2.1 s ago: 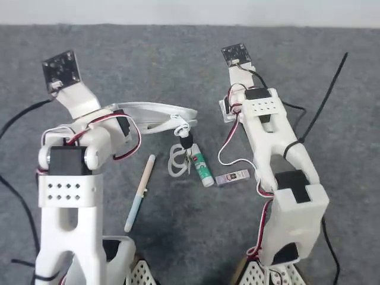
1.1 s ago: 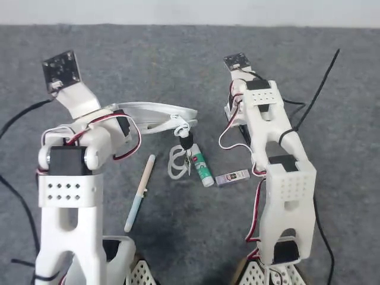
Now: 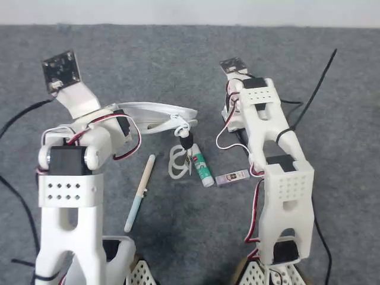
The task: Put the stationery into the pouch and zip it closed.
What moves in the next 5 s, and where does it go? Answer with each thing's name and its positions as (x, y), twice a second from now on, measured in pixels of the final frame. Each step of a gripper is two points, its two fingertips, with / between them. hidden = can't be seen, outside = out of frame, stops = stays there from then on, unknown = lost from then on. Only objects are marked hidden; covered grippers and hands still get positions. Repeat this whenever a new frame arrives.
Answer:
blue-capped marker: (237, 130) (233, 131) (227, 138) (220, 153) (214, 162) (212, 167) (209, 172) (180, 180) (163, 164) (160, 147) (158, 129)
right gripper: (232, 122)/(240, 119) (225, 122)/(234, 118) (216, 125)/(225, 121) (205, 135)/(215, 130) (195, 146)/(207, 140) (194, 153)/(207, 144) (191, 158)/(205, 151) (161, 169)/(174, 158) (150, 157)/(163, 145) (149, 147)/(168, 135) (149, 126)/(165, 116)

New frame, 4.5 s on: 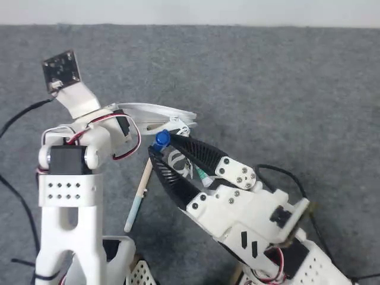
white mesh zipper pouch: (148, 121) (148, 121) (148, 121) (148, 121) (148, 121) (132, 116) (105, 113) (78, 111) (75, 110) stops
blue-capped marker: (160, 147) (158, 129) (157, 111) (152, 118) (146, 125) (130, 123) (103, 121) (76, 121) (72, 119) stops
left gripper: (123, 131)/(127, 134) (123, 131)/(127, 134) (123, 131)/(127, 134) (123, 131)/(127, 134) (123, 131)/(127, 134) (108, 129)/(111, 132) (85, 130)/(88, 133) (62, 132)/(66, 135) stops
right gripper: (149, 147)/(168, 135) (149, 126)/(165, 116) (148, 105)/(161, 97) (151, 113)/(166, 99) (154, 120)/(170, 102) (161, 130)/(179, 112) (160, 143)/(176, 128) (158, 157)/(172, 145) (145, 158)/(164, 153) (138, 165)/(159, 163) (137, 173)/(157, 171)

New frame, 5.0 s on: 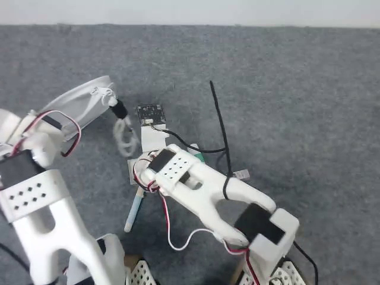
white mesh zipper pouch: (75, 110) (75, 110) (75, 110) (78, 109) (95, 105) (109, 105) (120, 107) (126, 109) stops
blue-capped marker: (72, 119) (72, 119) (72, 119) (76, 119) (91, 119) (104, 117) (113, 117) (119, 118) stops
peach and light blue pen: (140, 194) (145, 195) (151, 197) (156, 200) (164, 200) (171, 199) (175, 200) (176, 196) (169, 183) (160, 168) (157, 155)
left gripper: (59, 132)/(64, 135) (59, 132)/(64, 135) (59, 132)/(64, 135) (63, 131)/(67, 134) (78, 126)/(82, 129) (90, 124)/(94, 127) (99, 124)/(102, 128) (104, 126)/(108, 130) stops
right gripper: (137, 173)/(157, 171) (141, 172)/(158, 170) (146, 170)/(158, 169) (151, 170)/(159, 169) (157, 168)/(166, 167) (165, 164)/(174, 163) (171, 163)/(181, 162) (174, 160)/(185, 159) (170, 152)/(183, 149) (166, 142)/(180, 139) (169, 137)/(187, 133)

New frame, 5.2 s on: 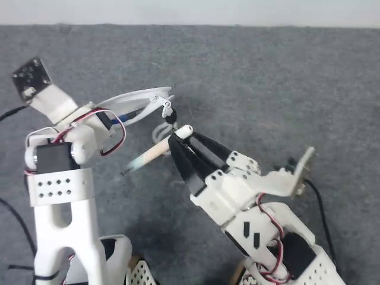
white mesh zipper pouch: (128, 110) (134, 114) (139, 118) (141, 121) (143, 123) (144, 123) (137, 121) (128, 120) (105, 114) (98, 112) (97, 112)
blue-capped marker: (121, 118) (126, 121) (131, 124) (134, 125) (135, 126) (131, 126) (124, 125) (117, 125) (96, 123) (89, 123) (87, 124)
peach and light blue pen: (158, 150) (174, 135) (189, 120) (179, 112) (156, 123) (151, 125) (142, 124) (132, 122) (109, 118) (102, 116) (101, 116)
left gripper: (106, 126)/(110, 130) (111, 130)/(114, 133) (115, 133)/(119, 136) (117, 134)/(121, 138) (117, 134)/(121, 138) (118, 136)/(121, 139) (112, 135)/(115, 139) (105, 134)/(108, 138) (87, 133)/(90, 137) (81, 133)/(85, 137) (80, 133)/(83, 137)
right gripper: (172, 135)/(191, 131) (189, 126)/(207, 121) (206, 118)/(222, 110) (189, 110)/(206, 103) (155, 128)/(167, 118) (147, 136)/(157, 124) (152, 144)/(163, 130) (159, 153)/(171, 137) (165, 161)/(177, 144) (171, 164)/(187, 146) (174, 166)/(193, 151)

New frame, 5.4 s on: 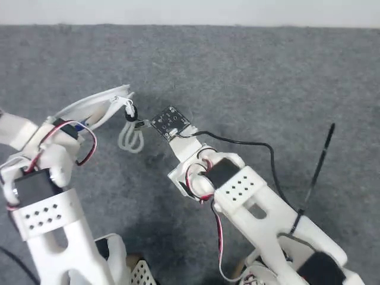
white mesh zipper pouch: (91, 111) (91, 111) (91, 111) (91, 111) (91, 111) (95, 111) (106, 112) (126, 116) (138, 120) stops
blue-capped marker: (82, 125) (82, 125) (82, 125) (82, 125) (82, 125) (86, 124) (97, 122) (116, 123) (126, 126) stops
peach and light blue pen: (96, 116) (96, 116) (96, 116) (96, 116) (96, 116) (100, 116) (111, 116) (130, 119) (141, 122) stops
green and white glue stick: hidden hidden (201, 166) (198, 167) (199, 169) (201, 167) (202, 167) (203, 174) (199, 176) (188, 164) (171, 150)
left gripper: (75, 134)/(78, 137) (75, 134)/(78, 137) (75, 134)/(78, 137) (75, 134)/(78, 137) (75, 134)/(78, 137) (79, 133)/(83, 136) (89, 132)/(92, 135) (105, 133)/(108, 136) (113, 135)/(116, 138) stops
right gripper: (181, 170)/(200, 154) (184, 167)/(204, 153) (186, 163)/(205, 151) (186, 162)/(201, 153) (187, 160)/(199, 153) (190, 160)/(203, 154) (192, 160)/(205, 154) (192, 164)/(205, 158) (187, 167)/(202, 161) (177, 160)/(194, 152) (159, 149)/(177, 139)

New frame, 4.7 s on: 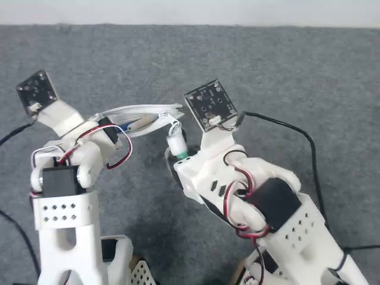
white mesh zipper pouch: (138, 121) (138, 121) (138, 121) (139, 122) (140, 123) (140, 124) (139, 123) (138, 123) (126, 121) (109, 119) (102, 118)
blue-capped marker: (126, 126) (126, 126) (126, 126) hidden hidden hidden hidden (122, 124) (114, 123) (97, 124) (90, 125)
peach and light blue pen: (141, 123) (141, 123) (141, 123) hidden hidden hidden hidden (138, 123) (127, 123) (110, 122) (103, 122)
green and white glue stick: (184, 159) (162, 143) (154, 131) (147, 128) (141, 126) (139, 126) (141, 127) (142, 128) hidden hidden hidden
left gripper: (113, 135)/(116, 138) (113, 135)/(116, 138) (113, 135)/(116, 138) (113, 135)/(117, 138) (113, 135)/(117, 138) (113, 135)/(116, 139) (112, 135)/(116, 139) (111, 136)/(115, 139) (102, 135)/(106, 138) (88, 134)/(92, 137) (83, 134)/(87, 137)
right gripper: (173, 157)/(191, 149) (149, 143)/(167, 133) (139, 131)/(160, 119) (133, 128)/(151, 115) (126, 127)/(140, 112) (128, 128)/(142, 110) (136, 130)/(152, 110) (144, 132)/(163, 110) (162, 138)/(182, 116) (185, 137)/(205, 118) (199, 147)/(222, 132)

